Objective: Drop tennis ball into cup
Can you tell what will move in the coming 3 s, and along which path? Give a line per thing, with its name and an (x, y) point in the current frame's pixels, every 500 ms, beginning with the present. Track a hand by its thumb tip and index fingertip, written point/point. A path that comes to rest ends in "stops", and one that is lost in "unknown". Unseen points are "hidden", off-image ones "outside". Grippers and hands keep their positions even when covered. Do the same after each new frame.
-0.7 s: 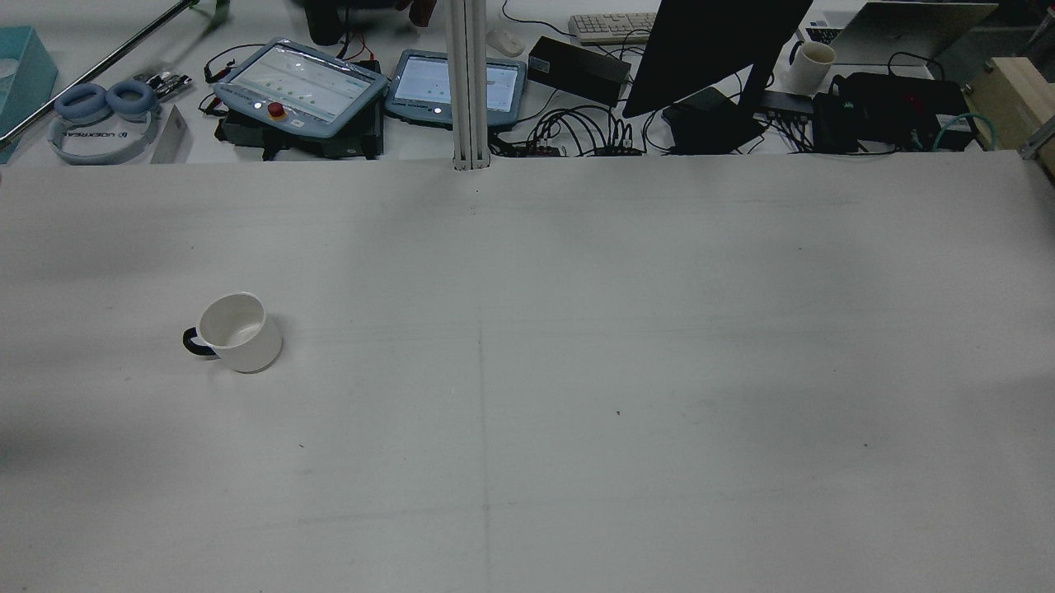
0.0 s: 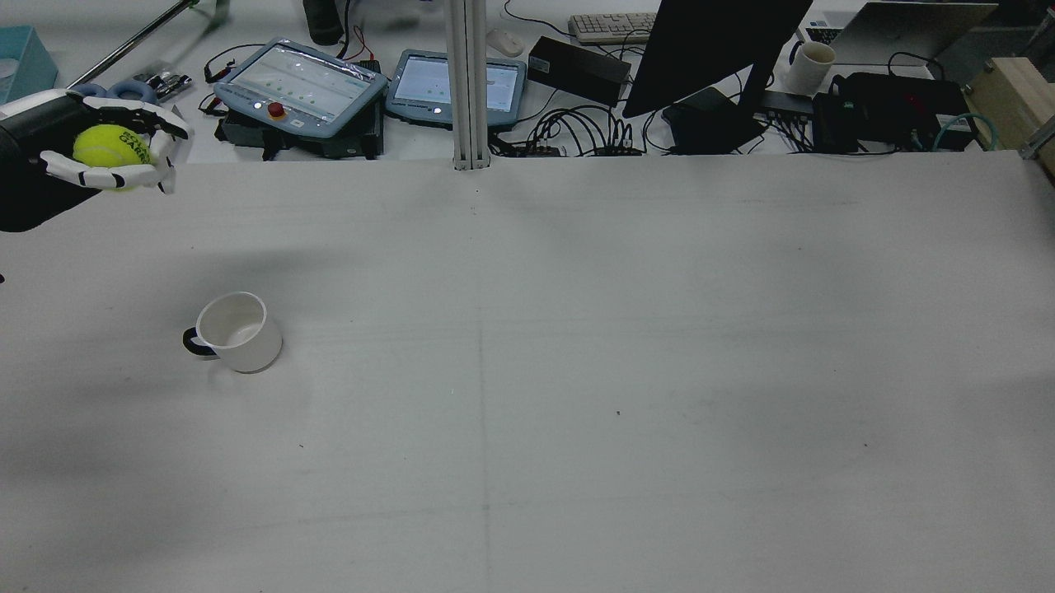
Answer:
yellow tennis ball: (114, 155) (181, 215) (230, 231) (222, 237) (228, 270) (235, 304) (241, 331)
robot hand: (168, 173)/(190, 135) (222, 231)/(259, 195) (268, 242)/(306, 206) (259, 245)/(294, 211) (241, 235)/(278, 192) (223, 225)/(263, 173) (208, 217)/(251, 158)

